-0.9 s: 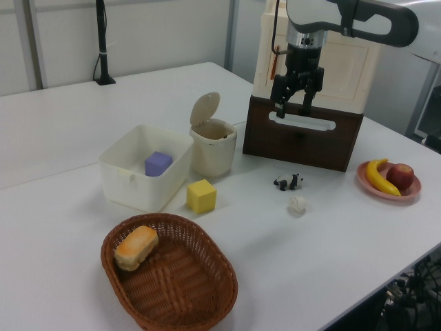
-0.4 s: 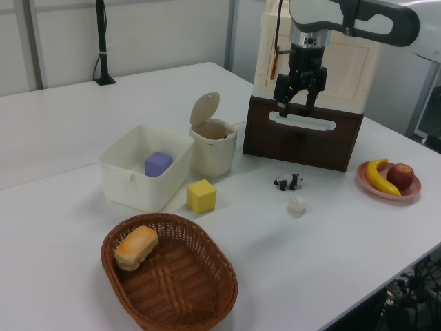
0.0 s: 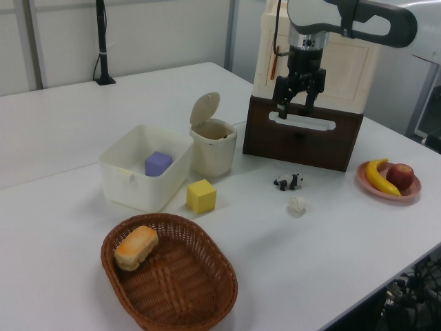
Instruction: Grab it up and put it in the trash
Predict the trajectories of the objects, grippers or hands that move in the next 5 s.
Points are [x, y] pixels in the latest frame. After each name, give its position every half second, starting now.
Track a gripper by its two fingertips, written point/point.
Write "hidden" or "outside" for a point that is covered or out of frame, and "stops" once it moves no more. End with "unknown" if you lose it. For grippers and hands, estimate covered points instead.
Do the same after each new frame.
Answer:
crumpled white paper ball: [297, 205] [297, 205] [297, 205] [297, 205] [297, 205] [298, 204] [295, 192] [267, 158] [233, 129] [218, 124] hidden
gripper: [308, 110]/[283, 118] [305, 112]/[285, 119] [303, 126]/[286, 134] [301, 166]/[286, 177] [304, 182]/[291, 195] [304, 196]/[293, 208] [298, 199]/[295, 202] [267, 154]/[264, 157] [232, 122]/[226, 124] [224, 118]/[207, 121] [246, 118]/[219, 124]

